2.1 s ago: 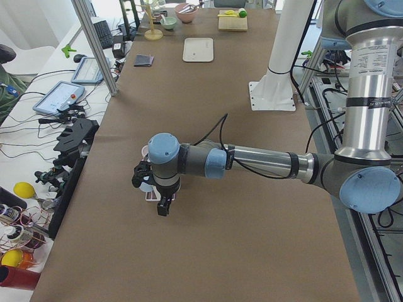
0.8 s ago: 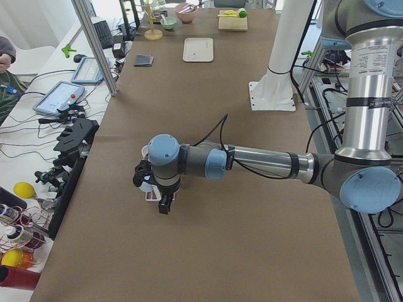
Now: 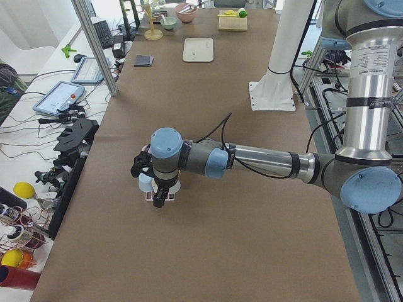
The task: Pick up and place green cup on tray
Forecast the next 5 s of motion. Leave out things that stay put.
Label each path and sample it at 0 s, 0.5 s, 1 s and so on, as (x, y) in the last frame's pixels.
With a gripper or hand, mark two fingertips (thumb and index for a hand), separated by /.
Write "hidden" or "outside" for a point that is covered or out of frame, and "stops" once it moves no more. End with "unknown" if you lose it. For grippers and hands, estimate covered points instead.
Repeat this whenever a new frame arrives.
robot's left gripper: (161, 203)/(171, 182) (158, 192)/(169, 172) (161, 173)/(174, 157) (168, 161)/(184, 151) (176, 153)/(193, 147) (177, 140)/(195, 138) (169, 128)/(188, 133) (161, 125)/(179, 135) (162, 127)/(178, 139) (171, 135)/(185, 146) (174, 140)/(187, 150)
robot's right gripper: (200, 6)/(201, 1) (200, 6)/(201, 1) (200, 6)/(201, 1) (200, 6)/(201, 1) (199, 5)/(200, 0) (197, 10)/(199, 5) (193, 22)/(196, 16) (192, 30)/(194, 24) (191, 33)/(194, 28) (195, 38)/(197, 34) (197, 39)/(199, 36)

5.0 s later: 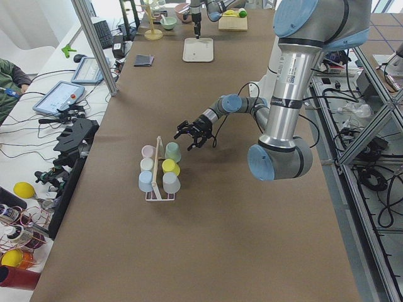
green cup: (173, 152) (173, 152) (173, 152) (173, 152) (173, 152) (173, 152) (172, 151) (171, 151) (171, 150) (170, 143) (170, 135)
cream rectangular tray: (198, 50) (198, 50) (197, 50) (195, 53) (196, 65) (196, 76) (199, 83) (203, 88) (206, 94) stops
human hand: (21, 90)/(21, 94) (21, 90)/(21, 94) (21, 90)/(21, 94) (21, 90)/(21, 94) (21, 90)/(21, 94) (21, 90)/(21, 94) (21, 90)/(21, 94) (21, 90)/(21, 94) (21, 89)/(21, 94) (16, 86)/(15, 91) (9, 82)/(8, 87)
robot's left gripper: (174, 139)/(187, 150) (173, 142)/(185, 152) (172, 144)/(183, 155) (171, 147)/(182, 157) (169, 148)/(180, 159) (168, 149)/(179, 159) (167, 150)/(178, 161) (168, 152)/(176, 160) (167, 151)/(174, 158) (166, 145)/(173, 153) (166, 138)/(175, 146)
robot's right gripper: (197, 39)/(199, 36) (198, 40)/(199, 37) (199, 40)/(199, 39) (197, 39)/(197, 39) (191, 39)/(192, 39) (194, 57)/(194, 57) (203, 74)/(203, 74) (205, 77)/(205, 77) (205, 78)/(206, 77) (202, 75)/(202, 74) (190, 59)/(191, 55)

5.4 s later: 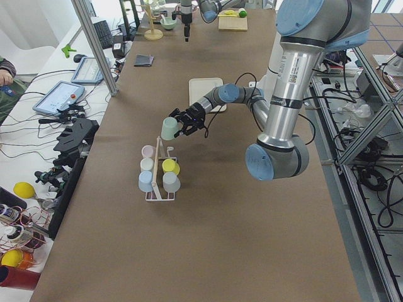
green cup: (169, 128) (169, 109) (173, 101) (177, 94) (183, 90) (189, 88) (194, 85) (199, 81) (201, 83) (203, 87) (204, 89)
robot's left gripper: (165, 128)/(173, 136) (165, 107)/(172, 117) (166, 93)/(173, 104) (171, 91)/(177, 101) (179, 83)/(186, 91) (187, 81)/(196, 84) (193, 77)/(202, 77) (196, 78)/(205, 77) (197, 80)/(207, 78) (199, 83)/(208, 81) (200, 84)/(209, 82)
robot's right gripper: (187, 41)/(188, 36) (195, 20)/(195, 15) (203, 9)/(202, 3) (204, 2)/outside (204, 1)/outside (205, 6)/outside stops

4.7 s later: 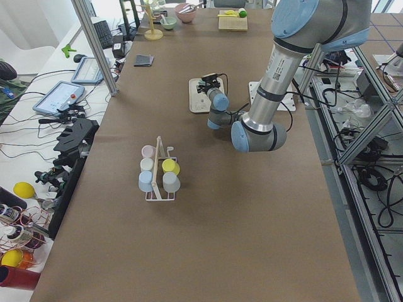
robot's left gripper: (200, 84)/(209, 81) (200, 85)/(209, 82) (198, 86)/(210, 83) (197, 87)/(210, 84) (196, 81)/(209, 77) (185, 81)/(198, 77) (170, 92)/(182, 89) (163, 108)/(174, 105) (161, 117)/(173, 115) (155, 113)/(169, 115) (145, 113)/(160, 113)

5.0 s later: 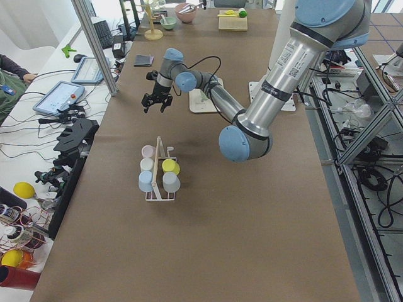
robot's left gripper: (146, 113)/(161, 112) (137, 130)/(152, 123) (143, 159)/(156, 144) (160, 183)/(170, 164) (172, 207)/(181, 187) (180, 221)/(187, 199) (182, 223)/(188, 201) (182, 224)/(188, 201) (182, 225)/(189, 202) stops

